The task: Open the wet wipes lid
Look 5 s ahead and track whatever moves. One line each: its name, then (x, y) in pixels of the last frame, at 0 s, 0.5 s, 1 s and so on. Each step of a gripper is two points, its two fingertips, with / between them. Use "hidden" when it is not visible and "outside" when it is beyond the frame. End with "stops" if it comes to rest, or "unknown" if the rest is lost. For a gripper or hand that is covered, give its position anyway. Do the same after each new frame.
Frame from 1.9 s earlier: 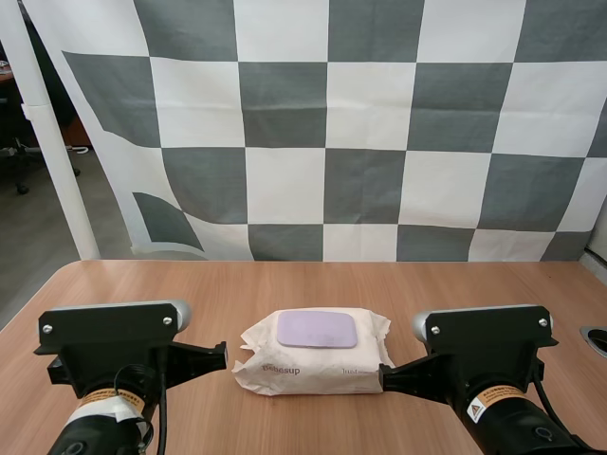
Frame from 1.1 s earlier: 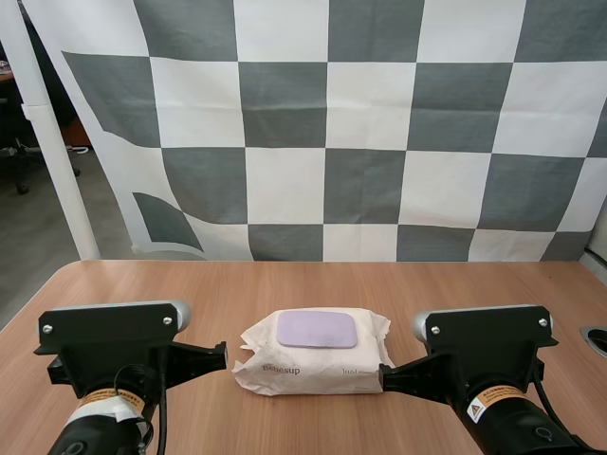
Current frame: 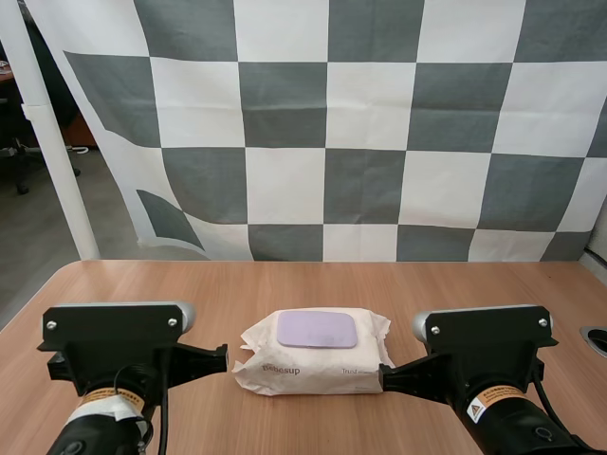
wet wipes pack: (317, 352) (317, 352) (317, 352) (317, 352) (317, 352) (317, 352) (317, 352) (317, 352) (320, 351) (325, 351) (337, 347)
purple wipes lid: (317, 329) (317, 329) (317, 329) (317, 329) (317, 329) (317, 329) (317, 329) (317, 329) (317, 325) (322, 325) (331, 318)
robot's left gripper: (167, 319)/(167, 319) (133, 231)/(133, 231) (136, 222)/(136, 222) (173, 258)/(173, 258) (220, 297)/(223, 299) (220, 354)/(256, 386) (242, 341)/(274, 376) (254, 352)/(275, 392) (274, 366)/(282, 380) (286, 370)/(290, 377) (295, 359)/(298, 363)
robot's right gripper: (433, 338)/(433, 338) (443, 305)/(443, 305) (475, 211)/(475, 211) (464, 254)/(464, 254) (433, 300)/(435, 298) (419, 316)/(462, 277) (419, 317)/(461, 279) (419, 318)/(461, 279) (418, 321)/(460, 282) (378, 336)/(410, 292) (357, 336)/(377, 289)

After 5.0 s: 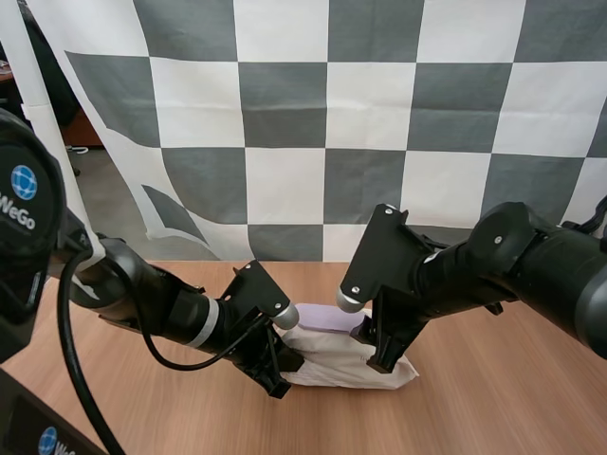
purple wipes lid: (331, 318) (333, 314) (333, 315) (334, 316) (334, 316) (334, 313) (333, 308) (332, 302) (334, 312) stops
robot's right gripper: (357, 336)/(377, 289) (343, 338)/(358, 290) (346, 329)/(355, 292) (343, 339)/(352, 302) (339, 338)/(350, 293) (342, 336)/(348, 306) (342, 332)/(344, 324) (343, 305)/(344, 301) (338, 281)/(338, 280) (344, 301)/(344, 301) (342, 320)/(342, 320)

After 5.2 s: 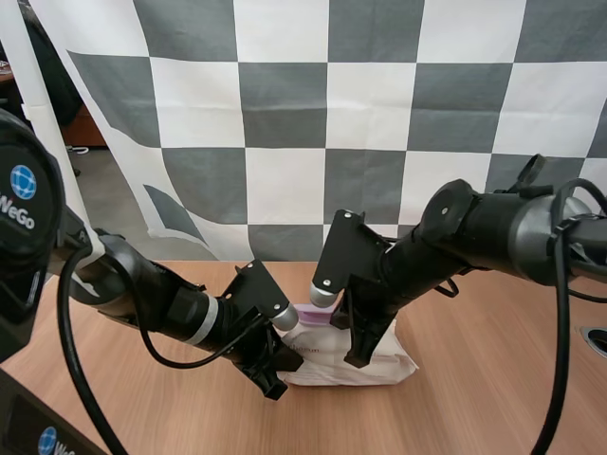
purple wipes lid: (332, 309) (333, 295) (329, 299) (328, 298) (330, 291) stops
robot's left gripper: (296, 362)/(297, 364) (298, 362)/(299, 364) (298, 363)/(299, 364) (296, 362)/(296, 363) (294, 353)/(297, 359) (307, 305)/(323, 353) (315, 262)/(337, 323) (306, 234)/(307, 236) (246, 218)/(246, 218) (188, 278)/(188, 278) (157, 279)/(158, 279)
robot's right gripper: (338, 320)/(338, 320) (335, 301)/(335, 301) (327, 290)/(327, 290) (326, 288)/(326, 288) (329, 263)/(329, 263) (399, 202)/(399, 202) (436, 194)/(436, 194) (431, 230)/(431, 230) (453, 229)/(453, 229) (449, 263)/(449, 263) (441, 295)/(441, 295)

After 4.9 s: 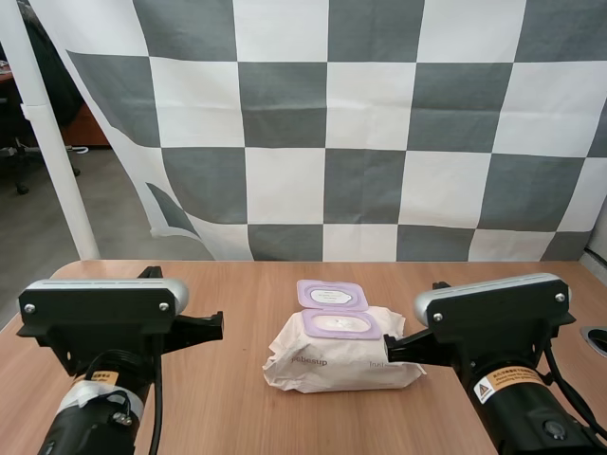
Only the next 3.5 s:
robot's left gripper: (157, 278)/(157, 278) (172, 320)/(172, 320) (167, 325)/(167, 325) (167, 326)/(167, 326) (167, 325)/(167, 325) (177, 325)/(178, 324) stops
robot's right gripper: (441, 291)/(441, 291) (439, 322)/(439, 322) (441, 331)/(441, 331) (440, 339)/(440, 339) (440, 339)/(440, 339) (429, 339)/(429, 339) stops

